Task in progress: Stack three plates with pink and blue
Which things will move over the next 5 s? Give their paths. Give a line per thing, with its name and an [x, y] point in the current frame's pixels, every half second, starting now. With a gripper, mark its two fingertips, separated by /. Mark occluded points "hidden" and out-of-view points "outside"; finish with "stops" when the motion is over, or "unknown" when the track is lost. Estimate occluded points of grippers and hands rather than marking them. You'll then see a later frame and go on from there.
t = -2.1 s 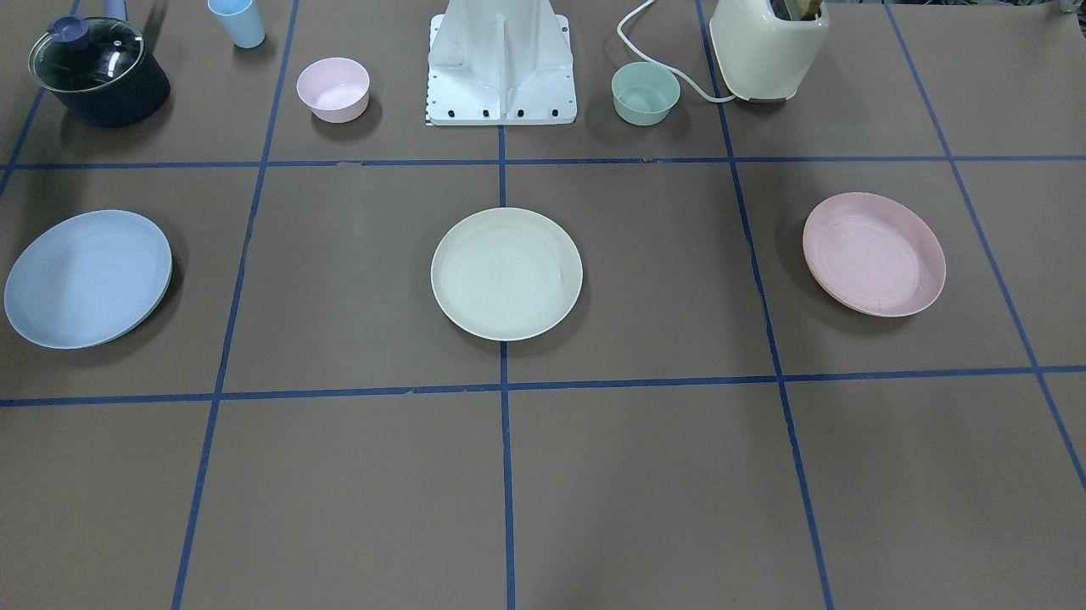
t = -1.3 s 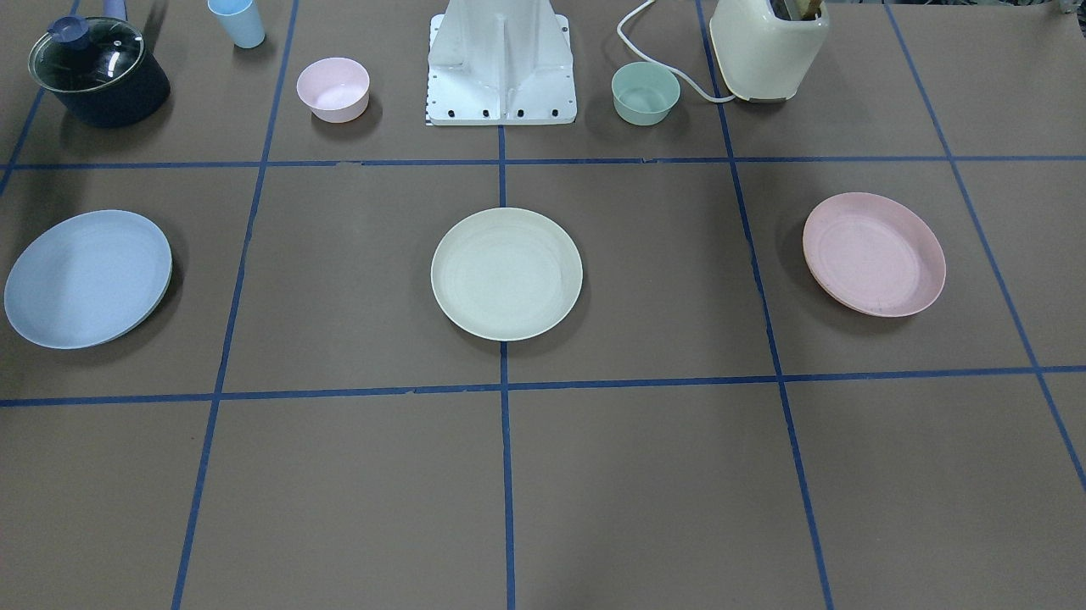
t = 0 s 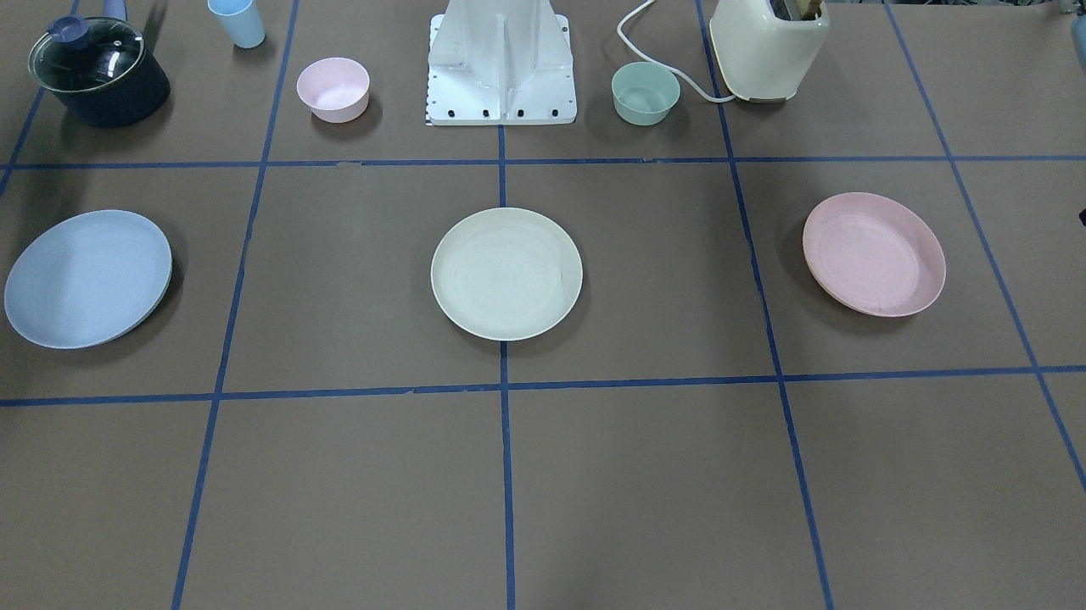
pink plate: [874, 254] [874, 254] [874, 254] [874, 254] [869, 252] [852, 242] [826, 236] [707, 237] [587, 239] [536, 242] [511, 245]
robot's left gripper: outside [1082, 245]/[1024, 229] [1012, 254]/[965, 238] [965, 254]/[925, 240] [942, 253]/[907, 239] [919, 250]/[910, 247] [887, 245]/[884, 244] [806, 252]/[804, 252] [653, 243]/[650, 242] [580, 234]/[578, 234] [566, 249]/[563, 249]

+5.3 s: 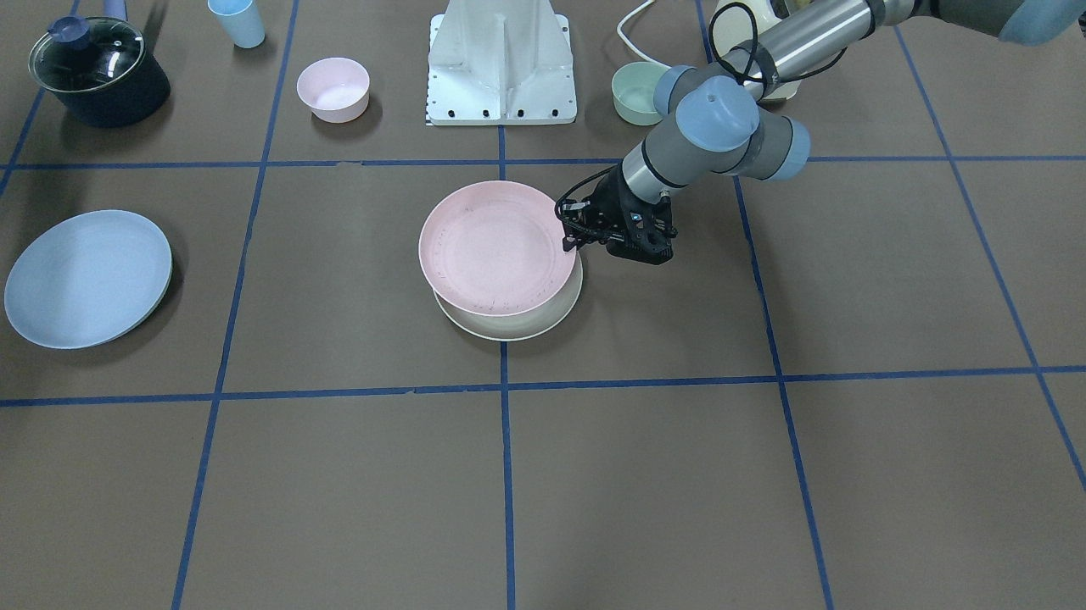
pink plate: [497, 247] [499, 256] [501, 264] stops
blue plate: [88, 280] [88, 280] [88, 280] [88, 280] [88, 280] [88, 280] [88, 280] [99, 280] [115, 280] [182, 275] [318, 265]
robot's left gripper: [564, 250]/[560, 250] [570, 256]/[561, 254] [599, 280]/[584, 278] [626, 300]/[611, 297] [629, 302]/[613, 300] [630, 303]/[613, 300] [631, 303]/[614, 301] [633, 303]/[614, 301] [633, 303]/[615, 301] [636, 304]/[618, 302] [653, 310]/[634, 307]
robot's right gripper: outside outside outside outside outside [5, 291]/outside [24, 292]/outside [18, 299]/outside [17, 302]/[14, 302] [52, 291]/[50, 292] [207, 290]/[205, 290]

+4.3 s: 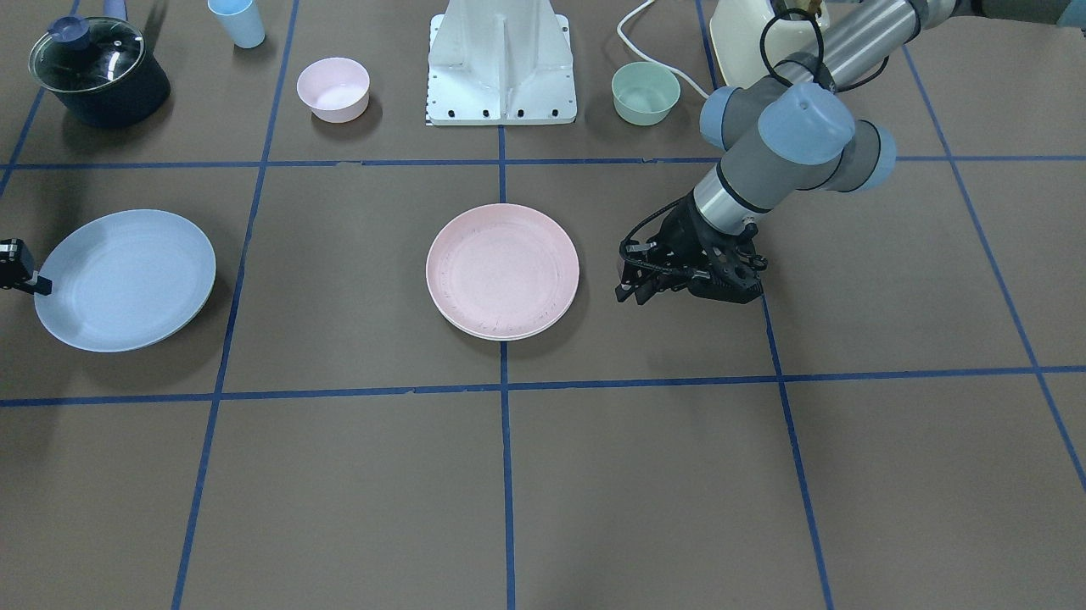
blue plate: [124, 280] [260, 270] [396, 260] [480, 253] [495, 251] [504, 252] [503, 260] [502, 268] stops
robot's left gripper: [633, 303]/[615, 301] [645, 307]/[627, 304] [663, 314]/[645, 311] [668, 316]/[650, 313] [668, 316]/[649, 312] [668, 316]/[649, 313] [669, 316]/[649, 313] [669, 316]/[649, 313] [677, 317]/[657, 313] [744, 311]/[724, 306] [916, 293]/[894, 285]
robot's right gripper: [31, 295]/[29, 296] [124, 289]/[122, 290] [322, 274]/[319, 275] [415, 246]/[413, 246] [423, 246]/[421, 246] [429, 245]/[426, 245] [430, 247]/[428, 247] [436, 251]/[415, 252] [416, 261]/[363, 261] [304, 295]/[249, 292] [112, 301]/[47, 307]

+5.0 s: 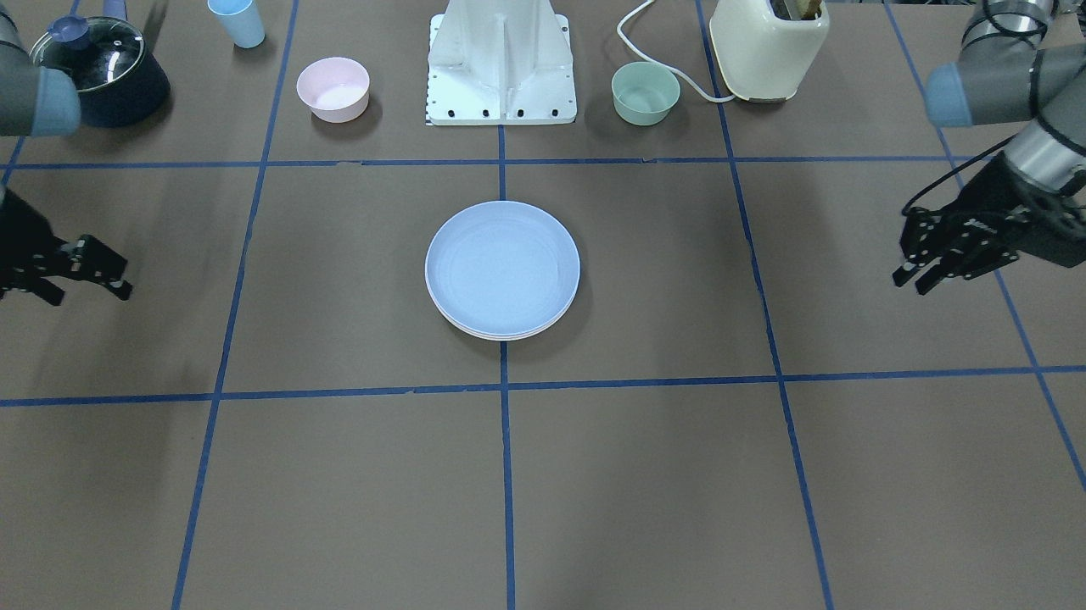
robot's left gripper: [916, 293]/[894, 285] outside/[1069, 259] outside outside outside outside outside outside outside stops
robot's right gripper: [112, 301]/[47, 307] outside outside outside outside outside outside outside outside stops

